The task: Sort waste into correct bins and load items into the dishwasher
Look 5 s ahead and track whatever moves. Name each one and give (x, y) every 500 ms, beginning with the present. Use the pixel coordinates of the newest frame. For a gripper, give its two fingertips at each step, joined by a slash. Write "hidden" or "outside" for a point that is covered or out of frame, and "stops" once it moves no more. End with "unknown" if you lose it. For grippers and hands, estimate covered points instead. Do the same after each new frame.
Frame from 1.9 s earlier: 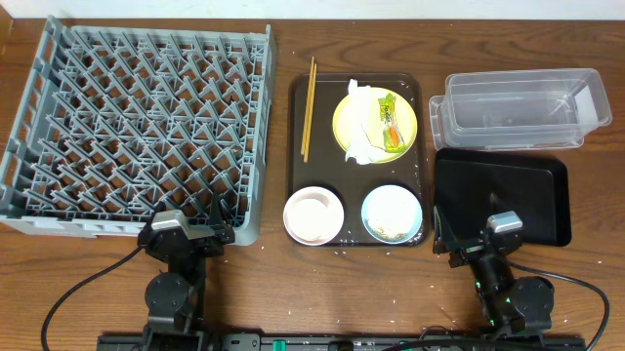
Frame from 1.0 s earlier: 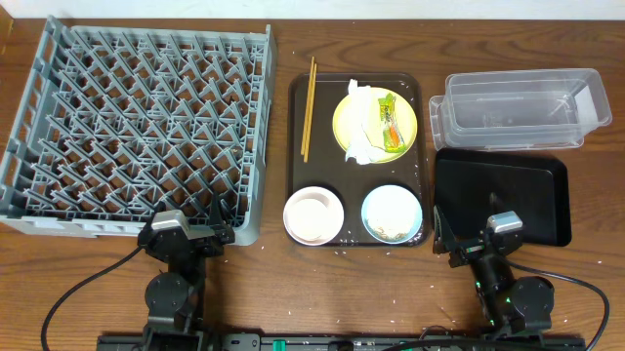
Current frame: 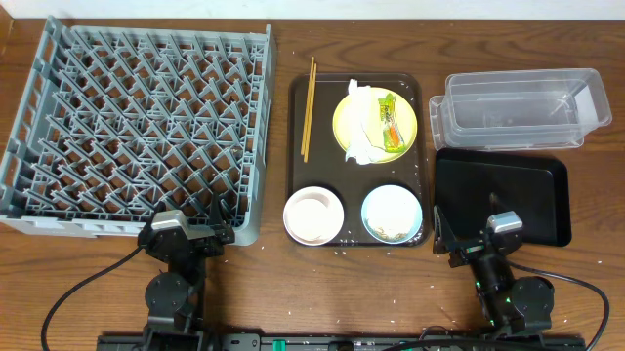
white crumpled napkin: (360, 124) (360, 124) (360, 124) (360, 124) (360, 124) (360, 124) (360, 124) (360, 124) (360, 124) (389, 119) (425, 113)
robot's left gripper: (165, 202)/(215, 195) (165, 202)/(215, 195) (165, 202)/(215, 195) (165, 202)/(215, 195) (165, 202)/(215, 195) (165, 202)/(216, 195) (174, 180)/(230, 187) (182, 136)/(239, 143) (195, 140)/(249, 149) (197, 151)/(250, 159) (197, 151)/(250, 159)
robot's right gripper: (437, 207)/(488, 196) (437, 207)/(488, 196) (437, 207)/(488, 196) (437, 207)/(488, 196) (437, 207)/(488, 196) (442, 204)/(494, 195) (440, 201)/(493, 183) (428, 119)/(477, 107) (405, 111)/(440, 107) (355, 124)/(382, 118) (359, 129)/(360, 129)

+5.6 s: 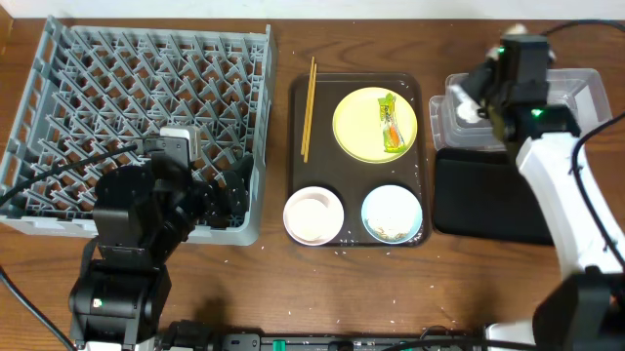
white crumpled napkin: (469, 105) (491, 110) (514, 115) (512, 116) (508, 119) (499, 125) (511, 121) stops
green snack wrapper: (391, 123) (391, 123) (391, 123) (392, 116) (411, 110) (486, 115) (487, 130) (487, 130) (487, 130) hidden hidden
white cup: (312, 215) (312, 215) (312, 215) (312, 215) (312, 215) (312, 215) (312, 215) (312, 215) (314, 217) (341, 155) (349, 124)
robot's left gripper: (197, 151)/(250, 159) (197, 151)/(250, 159) (197, 151)/(250, 159) (197, 151)/(250, 159) (197, 151)/(250, 159) (197, 151)/(250, 159) (197, 151)/(250, 159) (197, 151)/(250, 159) (197, 151)/(250, 159) (217, 138)/(265, 148) (295, 125)/(316, 136)
robot's right gripper: (483, 79)/(483, 79) (483, 70)/(502, 94) (381, 105)/(410, 104) (387, 124)/(393, 124) (410, 90)/(410, 90) (510, 102)/(514, 106) (464, 65)/(495, 83) (344, 158)/(375, 145) (323, 213)/(329, 209) (356, 150)/(356, 150) (366, 114)/(366, 114)

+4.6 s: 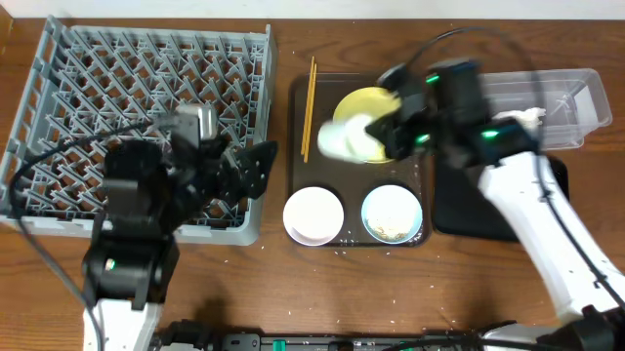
white cup: (348, 139) (344, 130) (335, 144) (290, 129) (196, 147) (146, 179) (136, 189) (127, 198) (121, 201) stops
robot's left gripper: (233, 134)/(276, 143) (310, 133)/(327, 146) (334, 145)/(342, 160) (297, 127)/(307, 139) (189, 172)/(211, 156) (89, 216)/(114, 187) (109, 213)/(129, 186) (100, 208)/(126, 173) (194, 163)/(223, 158) (225, 184)/(260, 192) (227, 180)/(262, 188)
robot's right gripper: (369, 125)/(369, 125) (360, 120)/(360, 120) (342, 131)/(342, 131) (365, 116)/(374, 104) (379, 126)/(399, 118) (366, 135)/(391, 125) (368, 138)/(392, 129) (368, 138)/(392, 129) (369, 135)/(392, 131) (326, 144)/(338, 143) (366, 188)/(381, 186)

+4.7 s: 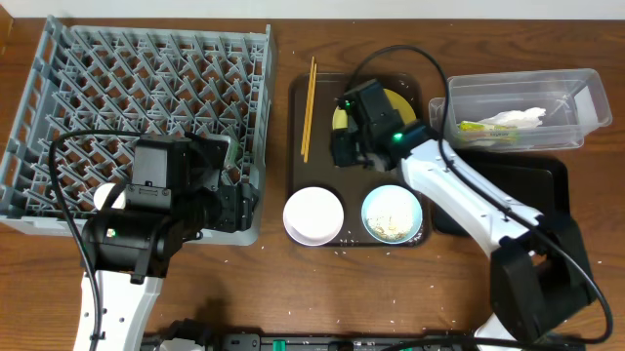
light blue bowl: (392, 214) (392, 214) (400, 203) (407, 192) (434, 179) (467, 173) (471, 176) (475, 178) (478, 179) (478, 179) (442, 186)
rice and food scraps: (392, 217) (392, 217) (400, 207) (408, 197) (439, 190) (479, 194) (481, 198) (482, 201) stops
robot's left gripper: (224, 189)/(259, 196) (231, 175)/(265, 183) stops
robot's right gripper: (337, 149)/(350, 148) (358, 200)/(373, 197) (359, 219)/(371, 217) (372, 217)/(372, 217) (430, 169)/(430, 169) (465, 164)/(465, 164) (482, 167)/(482, 167) (481, 170)/(481, 170) (480, 170)/(480, 170) (479, 173)/(479, 173) (454, 176)/(454, 176)

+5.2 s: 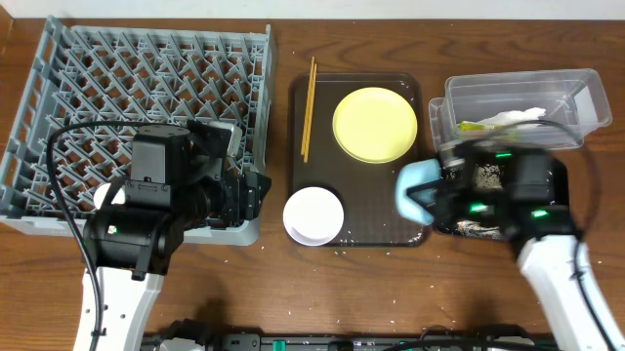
light blue bowl: (419, 191) (396, 191) (391, 186) (394, 191) stops
robot's left gripper: (231, 172)/(269, 182) (233, 167)/(276, 180) (246, 147)/(288, 155) (293, 110)/(318, 115) (305, 124)/(320, 127) (305, 128)/(319, 132) (304, 130)/(321, 135) (309, 116)/(329, 122) (310, 130)/(328, 135) (315, 133)/(322, 135) (315, 132)/(319, 133)
robot's right gripper: (404, 194)/(404, 194) (372, 209)/(373, 209) (374, 153)/(409, 144) (390, 140)/(433, 141) stops

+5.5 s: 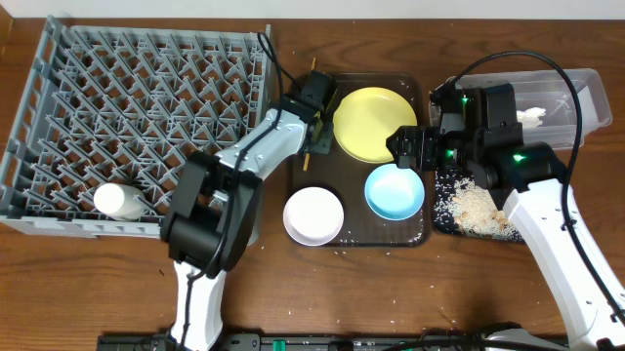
wooden chopstick: (313, 122) (274, 83) (242, 114) (250, 116) (249, 123) (249, 129) stops
wooden chopstick: (305, 106) (305, 106) (305, 106) (305, 106) (305, 106) (306, 107) (308, 98) (310, 86) (287, 101) (265, 117) (243, 133)
robot's left gripper: (310, 138)/(311, 138) (267, 106)/(269, 106) (238, 132)/(242, 132) (246, 119)/(257, 120) (301, 102)/(320, 107) (302, 121)/(317, 126) (311, 125)/(315, 126) (302, 107)/(304, 107) (235, 124)/(237, 125) (242, 136)/(251, 138) (258, 124)/(272, 126)

